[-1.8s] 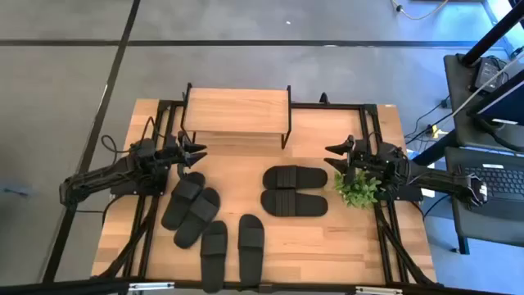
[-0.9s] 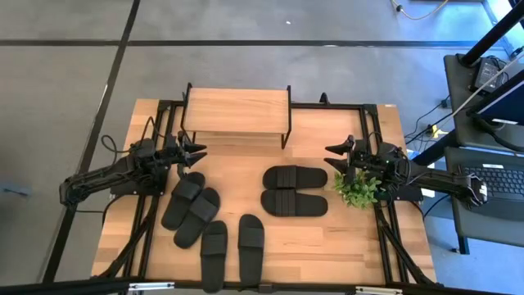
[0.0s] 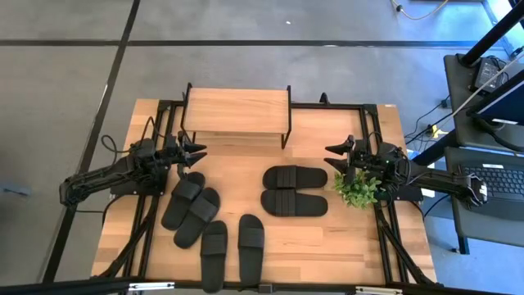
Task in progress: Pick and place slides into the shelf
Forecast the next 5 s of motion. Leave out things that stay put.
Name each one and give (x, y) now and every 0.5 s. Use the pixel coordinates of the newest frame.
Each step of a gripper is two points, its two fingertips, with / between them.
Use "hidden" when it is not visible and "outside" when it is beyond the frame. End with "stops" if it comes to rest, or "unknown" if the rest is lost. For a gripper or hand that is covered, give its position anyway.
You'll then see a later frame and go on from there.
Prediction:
robot's right gripper: (324, 159)/(325, 149) (324, 159)/(325, 149) (324, 160)/(326, 148) (324, 157)/(326, 147) (331, 147)/(332, 137) (325, 140)/(328, 126) (302, 158)/(298, 146) (299, 175)/(292, 166) (291, 177)/(283, 168) (282, 177)/(279, 172) (279, 170)/(279, 170)

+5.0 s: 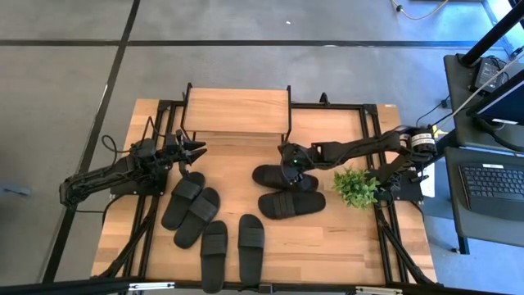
black slide sandal: (285, 178) (275, 159) (270, 123) (265, 97) (272, 102) (274, 104) stops
robot's right gripper: (279, 170)/(279, 170) (272, 143)/(272, 143) (271, 81)/(271, 81) (273, 86)/(273, 86) (281, 90)/(281, 90) (282, 92)/(283, 92) (282, 95)/(282, 95) (281, 98)/(283, 96) stops

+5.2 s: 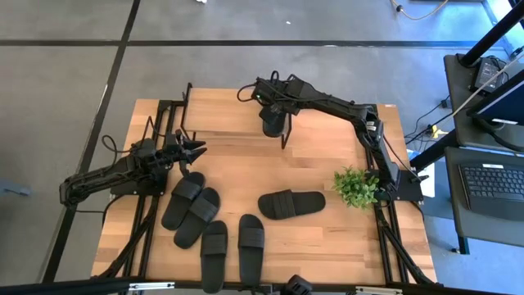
robot's right gripper: (278, 100)/(282, 95) (276, 104)/(280, 99) (272, 105)/(276, 100) (267, 150)/(267, 143) (291, 174)/(289, 168) (295, 180)/(294, 174) (300, 197)/(297, 192) (292, 196)/(289, 191) (284, 197)/(281, 192) (279, 199)/(276, 194) (277, 196)/(277, 196)

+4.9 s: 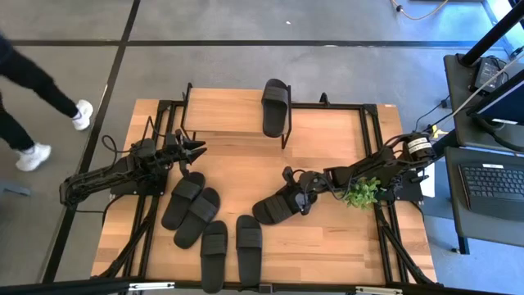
black slide sandal: (283, 206) (282, 198) (265, 153) (249, 118) (236, 101) (237, 100) (241, 102) (243, 103) (241, 104) (242, 107) (244, 109)
robot's left gripper: (206, 143)/(207, 149) (206, 143)/(207, 149) (206, 143)/(207, 149) (204, 138)/(206, 143) (204, 138)/(206, 142) (197, 127)/(200, 131) (210, 108)/(212, 111) (222, 94)/(223, 95) (227, 88)/(228, 88) (230, 91)/(230, 91) (225, 91)/(225, 91)
robot's right gripper: (277, 197)/(276, 196) (273, 186)/(273, 186) (259, 152)/(259, 152) (262, 83)/(262, 83) (244, 82)/(244, 82) (250, 84)/(250, 84) (255, 89)/(255, 89) (256, 91)/(256, 91) (255, 93)/(255, 93) (256, 98)/(256, 98) (258, 98)/(258, 98)

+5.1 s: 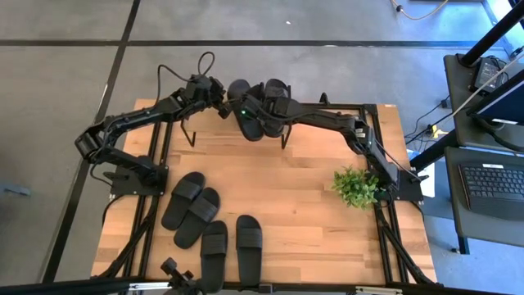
robot's left gripper: (225, 91)/(225, 91) (225, 91)/(225, 91) (225, 91)/(225, 91) (224, 90)/(224, 90) (223, 95)/(223, 95) (223, 104)/(223, 104) (228, 111)/(228, 112) (233, 105)/(233, 105) (234, 103)/(234, 104) (232, 113)/(232, 113) (231, 122)/(232, 122)
robot's right gripper: (259, 98)/(259, 98) (260, 103)/(261, 102) (254, 106)/(260, 103) (253, 107)/(259, 104) (247, 99)/(253, 95) (250, 132)/(252, 124) (273, 162)/(273, 155) (283, 150)/(283, 141) (303, 141)/(304, 132) (315, 150)/(315, 142) (315, 152)/(315, 145)

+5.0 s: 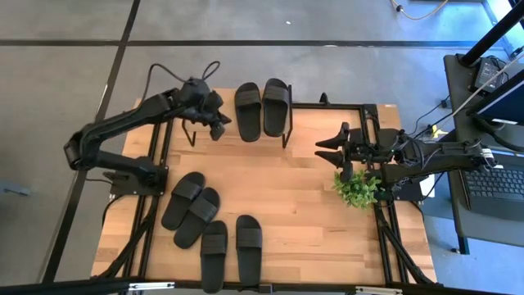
robot's left gripper: (231, 122)/(232, 122) (246, 139)/(246, 140) (252, 151)/(252, 151) (250, 143)/(250, 143) (249, 138)/(249, 138) (248, 135)/(248, 135) (248, 136)/(248, 136) (250, 147)/(250, 147) (237, 160)/(236, 160) (234, 157)/(234, 159) (233, 160)/(231, 172)

